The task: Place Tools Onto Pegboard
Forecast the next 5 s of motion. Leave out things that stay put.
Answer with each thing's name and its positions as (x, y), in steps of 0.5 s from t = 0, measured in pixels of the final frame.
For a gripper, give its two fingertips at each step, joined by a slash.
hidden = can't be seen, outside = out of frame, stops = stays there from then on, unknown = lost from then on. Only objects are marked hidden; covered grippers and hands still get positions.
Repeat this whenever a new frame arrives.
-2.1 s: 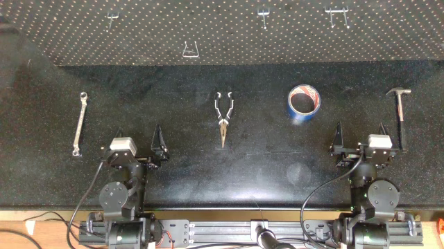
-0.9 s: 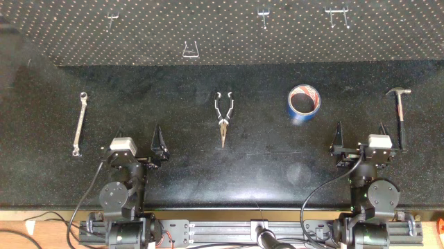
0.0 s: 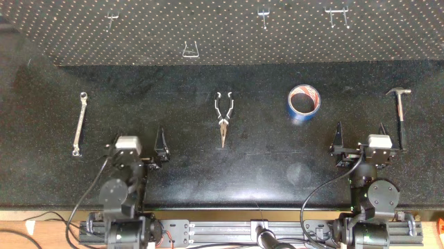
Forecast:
silver wrench: (80, 124) (80, 124) (80, 124) (73, 114) (97, 86) (122, 58) (119, 62) (116, 65) (112, 69) (111, 64) (114, 65)
robot's left gripper: (125, 128)/(160, 127) (54, 139)/(89, 135) (71, 136)/(101, 133) (73, 121)/(73, 121) (123, 88)/(123, 88) (126, 69)/(126, 69) (121, 75)/(121, 75) (113, 81)/(114, 81) (117, 82)/(117, 82) (115, 77)/(116, 77) (120, 77)/(121, 77)

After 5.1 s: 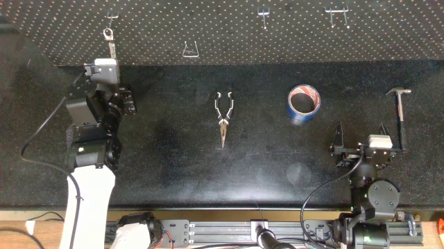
silver wrench: (114, 66) (114, 66) (114, 64) (119, 51) (124, 39) stops
black and white pliers: (223, 118) (223, 118) (223, 118) (223, 118) (223, 118) (223, 118) (223, 118) (223, 118) (223, 117) (208, 99) hidden
robot's left gripper: (119, 79)/(120, 79) (117, 78)/(117, 78) (118, 76)/(119, 76) (104, 78)/(140, 76) (186, 124)/(220, 123) (206, 111)/(238, 107) (207, 105)/(239, 103) (208, 108)/(238, 106) (214, 107)/(232, 106) (214, 109)/(231, 108) (167, 14)/(190, 17)

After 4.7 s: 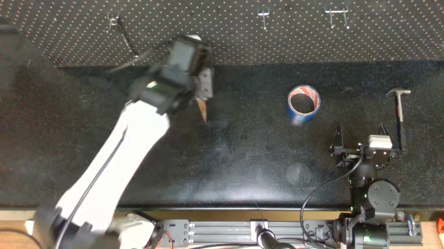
black and white pliers: (197, 88) hidden hidden hidden (188, 49) stops
blue tape roll: (304, 102) (304, 102) (304, 102) (304, 102) (304, 102) (304, 102) hidden hidden (304, 102) (292, 72) (271, 37)
robot's left gripper: (190, 78)/(210, 77) (173, 10)/(195, 13) (180, 17)/(201, 21) (179, 33)/(199, 37) (133, 30)/(174, 33) (118, 117)/(157, 118) (127, 126)/(164, 128) stops
robot's right gripper: (340, 119)/(378, 122) (340, 119)/(378, 122) (340, 119)/(378, 122) (340, 119)/(378, 122) (340, 119)/(378, 122) (340, 119)/(378, 122) (340, 119)/(378, 122) (319, 93)/(357, 96) (269, 92)/(302, 93) (288, 91)/(289, 91) (246, 32)/(247, 32)

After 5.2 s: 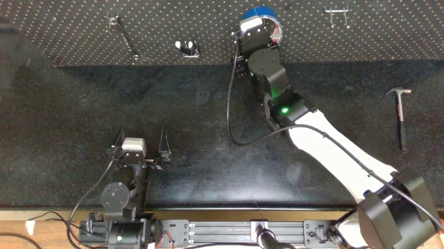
claw hammer with black grip: (400, 116) (400, 116) (400, 116) (400, 116) (400, 116) (400, 116) (400, 116) (401, 116) (398, 112) (385, 94) (371, 75)
robot's right gripper: (244, 29)/(245, 29) (245, 25)/(254, 23) (269, 89)/(305, 74) (354, 112)/(399, 106) (393, 132)/(431, 130) (387, 135)/(422, 134) (383, 140)/(416, 140) (386, 140)/(420, 139) (384, 139)/(415, 137) (399, 137)/(401, 137) (389, 120)/(390, 120)

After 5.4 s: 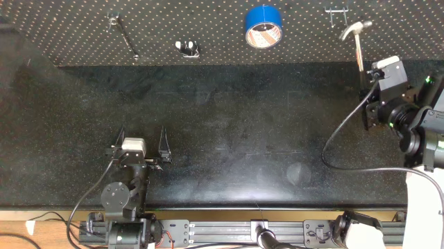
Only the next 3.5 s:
claw hammer with black grip: (360, 59) (351, 52) (347, 45) (339, 35) (334, 31) stops
robot's right gripper: (363, 88)/(364, 87) (352, 74)/(354, 73) (351, 67)/(352, 66) (333, 65)/(371, 49) (334, 103)/(383, 88) (327, 118)/(370, 111) (331, 120)/(369, 121) (331, 120)/(369, 121)

